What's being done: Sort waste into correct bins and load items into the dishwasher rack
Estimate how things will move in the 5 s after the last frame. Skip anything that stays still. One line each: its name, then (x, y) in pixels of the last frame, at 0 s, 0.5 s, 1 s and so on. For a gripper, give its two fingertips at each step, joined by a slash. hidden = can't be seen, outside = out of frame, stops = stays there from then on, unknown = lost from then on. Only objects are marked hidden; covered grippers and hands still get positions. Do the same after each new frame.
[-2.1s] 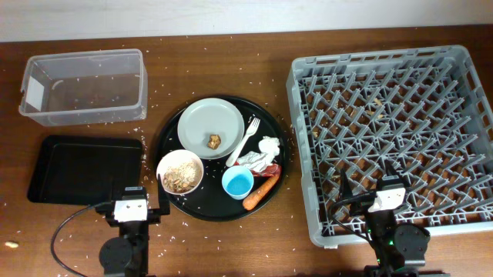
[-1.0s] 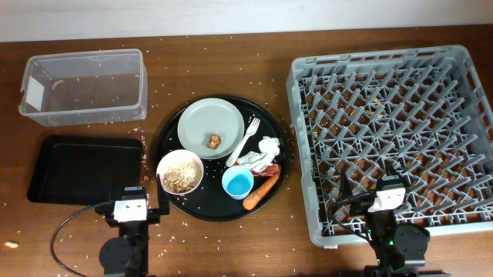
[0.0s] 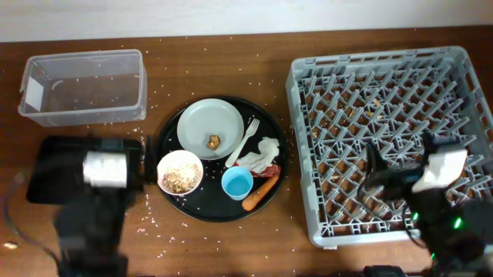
pink bowl: (180, 172) (180, 172) (178, 167) (154, 156) (104, 148) (84, 149) (110, 148) (171, 153) (186, 174) stops
blue cup: (237, 182) (237, 182) (236, 183) (235, 184) (235, 184) (235, 184) (235, 184) (235, 184) (235, 184) (241, 159) (255, 97)
rice and food scraps: (180, 177) (180, 177) (178, 171) (152, 163) (101, 166) (92, 182) stops
robot's left gripper: (94, 137)/(146, 139) (191, 159)/(206, 159) (198, 171)/(198, 171) (175, 145)/(175, 145) (106, 141)/(106, 141) (73, 143)/(73, 143) (109, 138)/(109, 138) (200, 162)/(200, 162) (195, 148)/(217, 155) (224, 176)/(224, 176) (238, 87)/(238, 87)
robot's right gripper: (370, 141)/(421, 132) (339, 131)/(371, 128) (338, 132)/(368, 130) (338, 132)/(368, 130) (338, 140)/(368, 139) (338, 141)/(368, 140) (338, 142)/(368, 141) (338, 141)/(368, 140) (338, 140)/(368, 139) (336, 140)/(366, 140) (308, 81)/(330, 68)

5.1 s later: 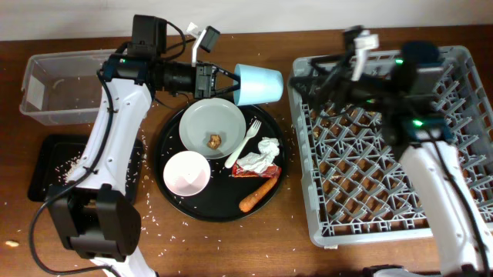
pink bowl: (186, 174) (186, 174) (186, 174) (186, 174) (186, 174) (187, 174) (187, 174) (187, 175) (198, 159) (281, 104) (377, 58)
blue cup: (257, 85) (273, 79) (289, 73) (307, 78) (328, 101) (340, 115) stops
robot's left gripper: (243, 82)/(243, 82) (244, 82)/(244, 82) (247, 84)/(249, 85) (183, 92)/(203, 93) (183, 95)/(203, 97) (196, 111)/(215, 115) (187, 145)/(204, 147) (112, 128)/(132, 119) (97, 131)/(116, 120) (97, 128)/(116, 117) (96, 126)/(116, 115)
robot's right gripper: (292, 81)/(311, 64) (260, 97)/(264, 77) (264, 91)/(267, 75) (343, 77)/(363, 79) (326, 107)/(360, 107) (288, 80)/(326, 75) (300, 85)/(337, 81) (224, 137)/(251, 128) (211, 177)/(213, 176) (351, 53)/(351, 53) (388, 58)/(388, 58)

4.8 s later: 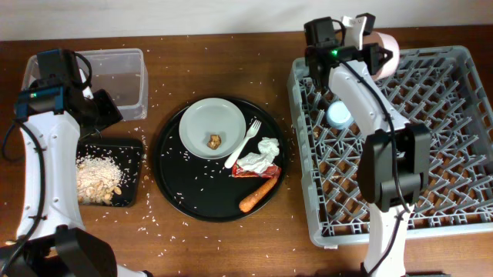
pink bowl: (383, 56) (367, 62) hidden hidden (350, 81) hidden hidden hidden hidden hidden hidden
grey plate: (213, 129) (213, 129) (213, 129) (213, 129) (213, 129) (213, 129) (208, 128) (210, 128) (210, 123) (200, 102) (145, 118)
white plastic fork: (243, 144) (243, 144) (243, 144) (243, 144) (243, 144) (243, 144) (240, 144) (244, 151) (245, 156) (240, 155) (240, 155)
crumpled white napkin: (260, 156) (260, 156) (260, 156) (260, 156) (260, 156) (260, 156) (259, 159) (258, 164) (255, 169) (247, 170) (247, 170)
red wrapper: (256, 170) (256, 170) (256, 170) (256, 170) (256, 170) (256, 170) (255, 173) (252, 178) (248, 182) (235, 182) (235, 182)
carrot: (258, 195) (258, 195) (258, 195) (258, 195) (258, 195) (258, 195) (256, 197) (249, 201) (240, 203) (223, 199) (223, 199)
round black tray: (220, 158) (220, 158) (220, 158) (220, 158) (220, 158) (220, 158) (220, 158) (220, 158) (220, 156) (213, 149) (213, 149)
robot's left gripper: (96, 126)/(116, 115) (96, 126)/(116, 115) (98, 124)/(123, 110) (139, 107)/(167, 103) (177, 110)/(204, 115) (232, 130)/(246, 143) (236, 144)/(238, 146) (234, 135)/(242, 142) (236, 138)/(240, 142) (231, 116)/(231, 116) (153, 126)/(153, 126)
robot's right gripper: (390, 54)/(390, 54) (372, 69)/(374, 68) (328, 63)/(365, 52) (256, 89)/(291, 84) (252, 85)/(286, 83) (279, 80)/(312, 82) (279, 81)/(312, 83) (280, 83)/(313, 85) stops

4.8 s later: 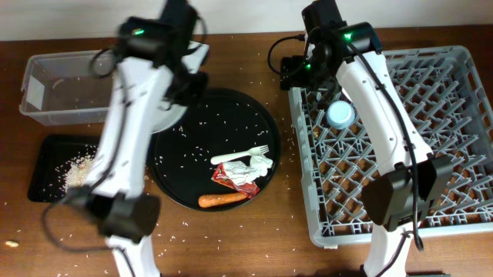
grey plate: (156, 104) (128, 139) (105, 137) (171, 124) (200, 126) (200, 126) (290, 80) (380, 34) hidden hidden (320, 108)
brown food lump: hidden (116, 158) (106, 168) (104, 170) hidden (104, 170) stops
robot's left gripper: (194, 100)/(194, 100) (150, 142)/(150, 142) (86, 146)/(86, 146) (205, 121)/(205, 121) (192, 103)/(218, 106) (111, 80)/(146, 69) (109, 82)/(148, 69) (109, 82)/(148, 69) (108, 76)/(147, 64) stops
robot's right gripper: (283, 83)/(317, 85) (283, 84)/(317, 85) (284, 87)/(318, 88) (284, 87)/(318, 88) (274, 77)/(307, 78) (220, 117)/(243, 114) (225, 127)/(225, 127) (367, 42)/(367, 42) (382, 60)/(382, 60) (341, 72)/(342, 72) (304, 73)/(340, 65)

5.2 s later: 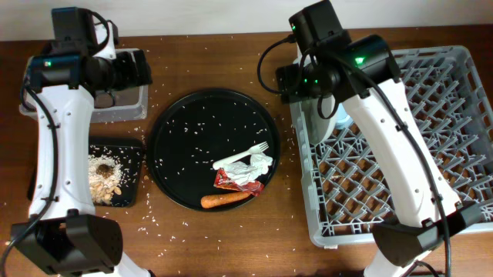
white plastic fork: (241, 155) (241, 155) (240, 154) (232, 143) (223, 128) (213, 128) (212, 132) (210, 137) (205, 137) (204, 137) (299, 116)
crumpled white napkin: (248, 169) (248, 169) (248, 168) (246, 161) (246, 160) (246, 160) (246, 158) (246, 157) (246, 157) (246, 158) (244, 170)
red wrapper: (238, 182) (238, 182) (239, 181) (241, 176) (241, 175) (241, 175) (242, 173) (243, 172) (243, 172) (243, 173) (232, 183)
carrot: (225, 199) (225, 199) (226, 198) (231, 195) (231, 195) (231, 194) (233, 193) (235, 192) (234, 192) (233, 192) (217, 198)
robot's left gripper: (110, 80)/(149, 70) (219, 134)/(244, 155) (229, 136)/(248, 158) (235, 145)/(236, 146) (219, 116)/(220, 117) (215, 125)/(217, 125) (127, 90)/(144, 82) (117, 94)/(135, 85) stops
robot's right gripper: (286, 87)/(321, 79) (282, 88)/(318, 80) (288, 86)/(324, 80) (288, 86)/(323, 80) (288, 86)/(323, 80) (262, 88)/(293, 86) (221, 94)/(249, 93) (203, 125)/(213, 125) (205, 124)/(206, 124) (206, 126)/(206, 126) (317, 74)/(317, 74)

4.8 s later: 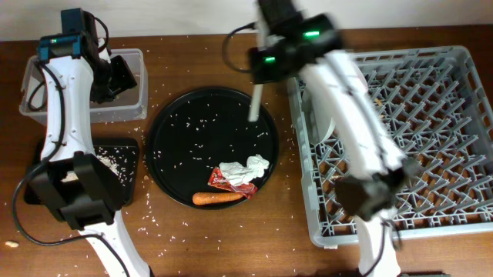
white plastic fork: (258, 94) (360, 149) (351, 158) stops
crumpled white napkin: (244, 170) (244, 170) (244, 170) (244, 170) (243, 166) (226, 119) hidden hidden (121, 89) stops
red wrapper: (232, 183) (232, 183) (232, 183) (232, 183) (232, 183) (235, 179) (235, 179) (235, 179) (233, 175) (179, 110) (131, 82)
robot's left gripper: (117, 95)/(135, 85) (117, 94)/(135, 84) (123, 94)/(143, 86) (226, 159)/(249, 170) (225, 172)/(225, 172) (214, 119)/(214, 119) (86, 79)/(122, 72) (207, 144)/(235, 157) (225, 163)/(242, 183) (209, 106)/(209, 106) (100, 70)/(139, 70)
robot's right gripper: (256, 75)/(256, 74) (365, 123)/(365, 123) (351, 114)/(377, 120) (334, 97)/(377, 102) (335, 98)/(378, 103) (335, 99)/(378, 104) stops

